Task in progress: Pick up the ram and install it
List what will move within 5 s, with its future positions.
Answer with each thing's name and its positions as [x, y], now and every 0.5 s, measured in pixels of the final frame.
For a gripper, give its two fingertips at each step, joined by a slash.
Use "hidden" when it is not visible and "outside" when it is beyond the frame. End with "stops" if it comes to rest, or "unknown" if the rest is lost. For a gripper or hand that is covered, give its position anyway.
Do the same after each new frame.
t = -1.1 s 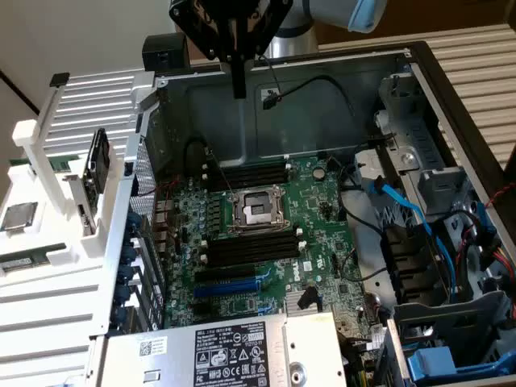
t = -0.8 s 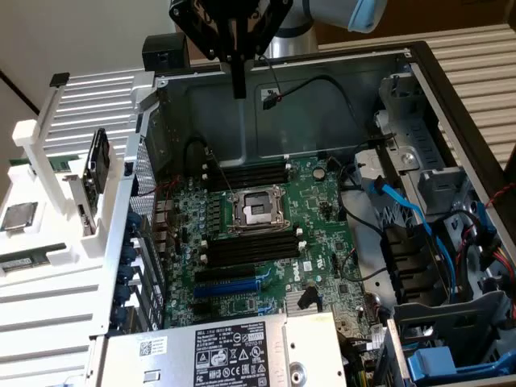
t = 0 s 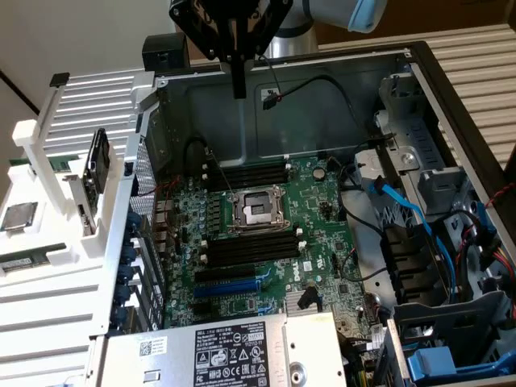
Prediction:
black robot gripper: [240, 98]/[240, 96] [236, 99]/[236, 97] [227, 100]/[228, 97] [217, 101]/[218, 98] [195, 103]/[196, 100] [173, 106]/[174, 102] [150, 108]/[152, 104] [128, 111]/[130, 106] [106, 114]/[109, 108] [84, 117]/[87, 110] [61, 119]/[66, 112]

